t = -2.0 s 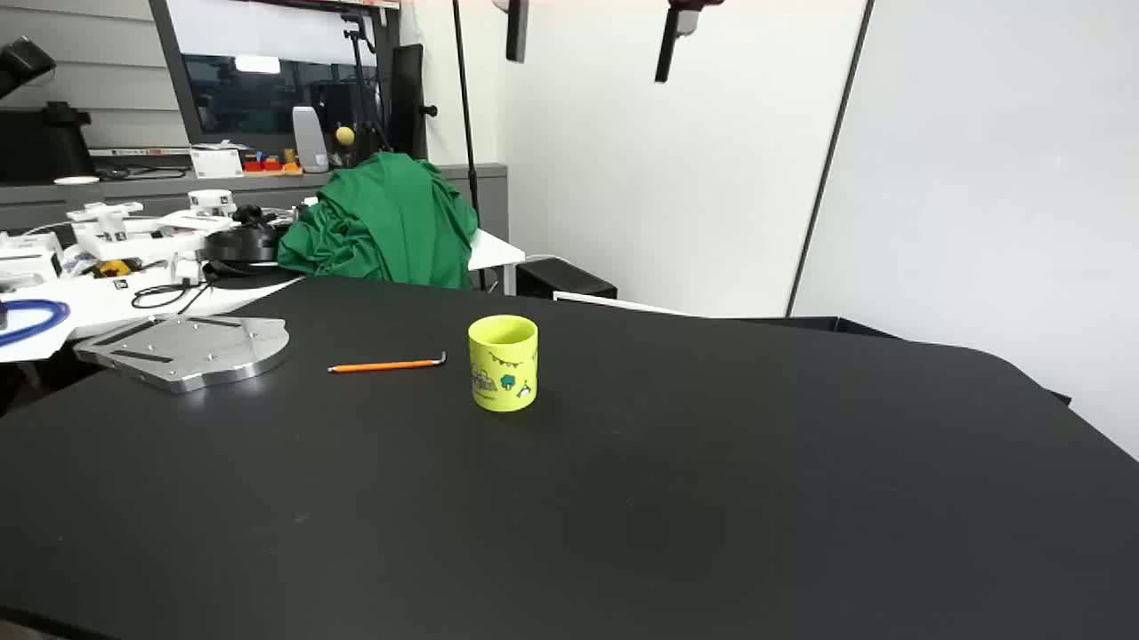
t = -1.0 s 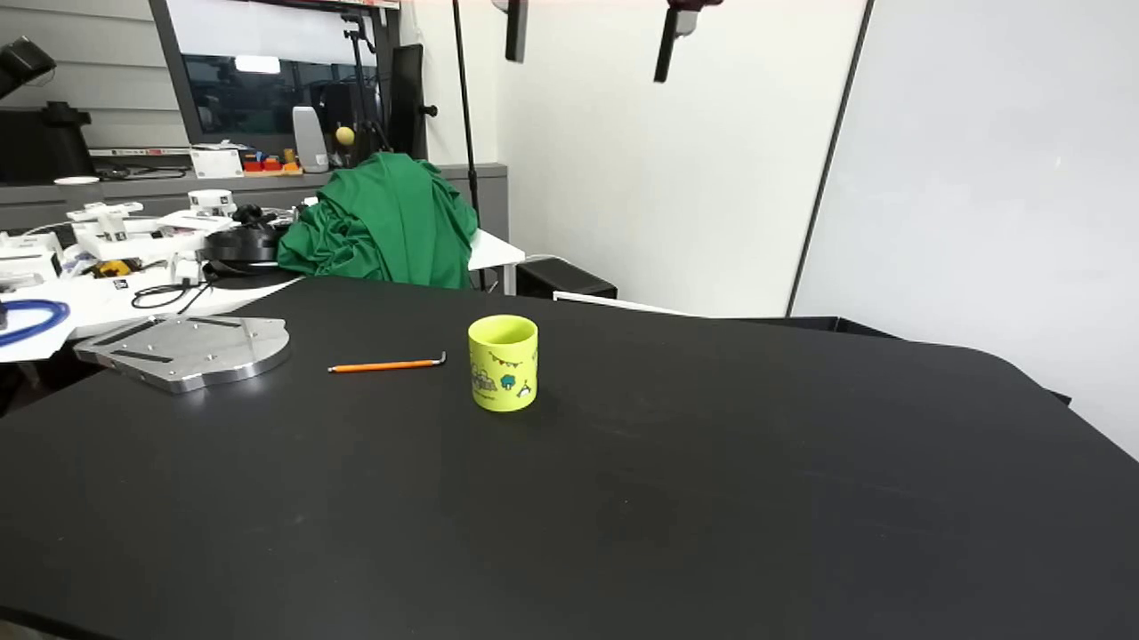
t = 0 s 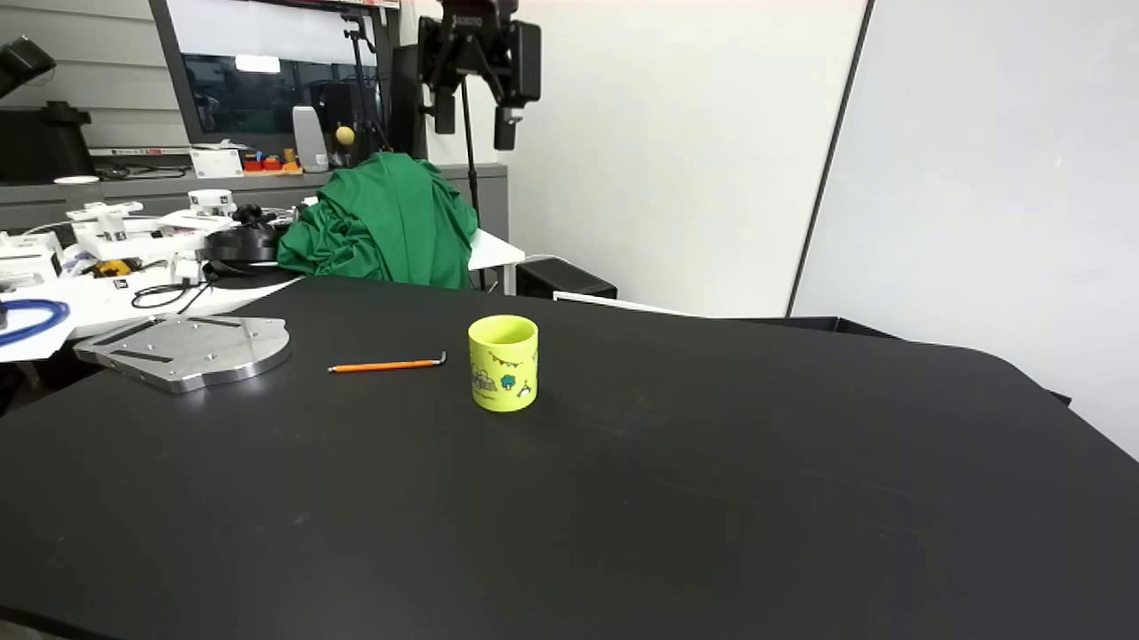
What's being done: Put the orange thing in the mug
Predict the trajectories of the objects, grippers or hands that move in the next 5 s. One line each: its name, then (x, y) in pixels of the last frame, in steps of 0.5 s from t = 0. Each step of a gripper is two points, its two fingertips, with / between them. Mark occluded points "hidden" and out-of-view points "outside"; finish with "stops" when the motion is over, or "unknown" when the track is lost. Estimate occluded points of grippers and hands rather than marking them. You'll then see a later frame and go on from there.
orange hex key: (388, 366) (388, 366) (388, 366) (388, 366) (388, 366) (388, 366) (390, 366) (392, 366) (395, 367) (407, 353) (423, 319)
gripper: (502, 149)/(448, 134) (450, 202)/(428, 177) (432, 257)/(424, 227) (414, 281)/(408, 251) (415, 282)/(408, 252) (399, 326)/(392, 297) (408, 369)/(399, 340) (440, 380)/(430, 354) (444, 372)/(441, 360) (456, 364)/(455, 360) (465, 319)/(464, 316)

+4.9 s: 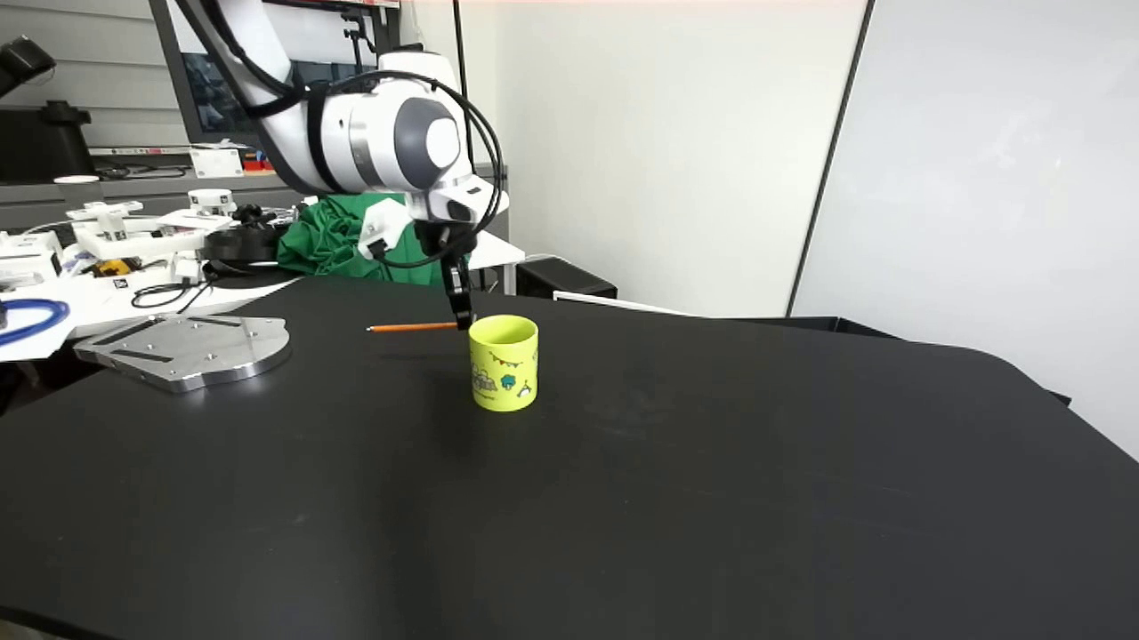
orange hex key: (422, 325) (434, 278) (461, 263) (487, 261) (513, 258) (540, 256) (545, 276) (545, 286) (530, 302) (512, 321) (517, 334)
gripper: (465, 327)/(464, 324) (476, 277)/(475, 274) (508, 265)/(507, 262) (551, 259)/(550, 256) (566, 236)/(563, 235) (588, 219)/(585, 218) (591, 231)/(587, 232) (589, 240)/(586, 241) (568, 245)/(565, 245) (552, 275)/(549, 274) (551, 288)/(539, 282)

